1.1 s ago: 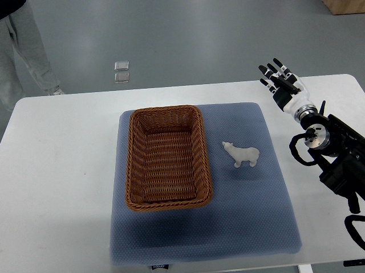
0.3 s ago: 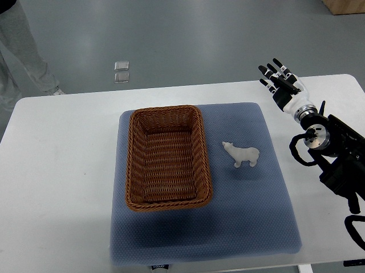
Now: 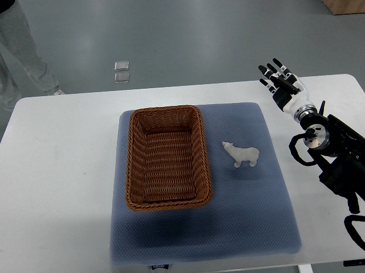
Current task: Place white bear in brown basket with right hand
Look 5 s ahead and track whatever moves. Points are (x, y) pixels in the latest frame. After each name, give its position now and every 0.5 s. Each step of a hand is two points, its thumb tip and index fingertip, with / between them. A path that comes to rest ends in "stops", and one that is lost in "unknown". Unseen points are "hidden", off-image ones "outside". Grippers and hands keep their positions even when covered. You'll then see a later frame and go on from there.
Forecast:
black and white robot hand: (272, 78)/(260, 67) (274, 76)/(262, 65) (273, 72)/(261, 61) (258, 72)/(253, 54) (239, 89)/(242, 59) (242, 118)/(232, 88) (245, 147)/(223, 117) (248, 167)/(221, 137) (254, 166)/(224, 140) (249, 166)/(222, 146) (244, 161)/(231, 144)

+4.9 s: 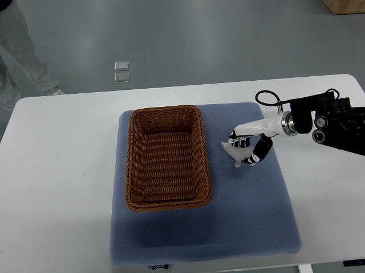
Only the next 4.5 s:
white toy bear: (241, 154) (237, 139) (219, 125) (185, 137) (159, 146) (166, 145) stops
black and white robot hand: (245, 162)/(231, 144) (241, 146)/(229, 130) (224, 133)/(211, 116) (190, 144)/(176, 128) (165, 152)/(150, 137) (172, 153)/(156, 137) (176, 149)/(153, 128) (179, 117)/(154, 84) (213, 70)/(200, 43) (249, 52)/(233, 43)

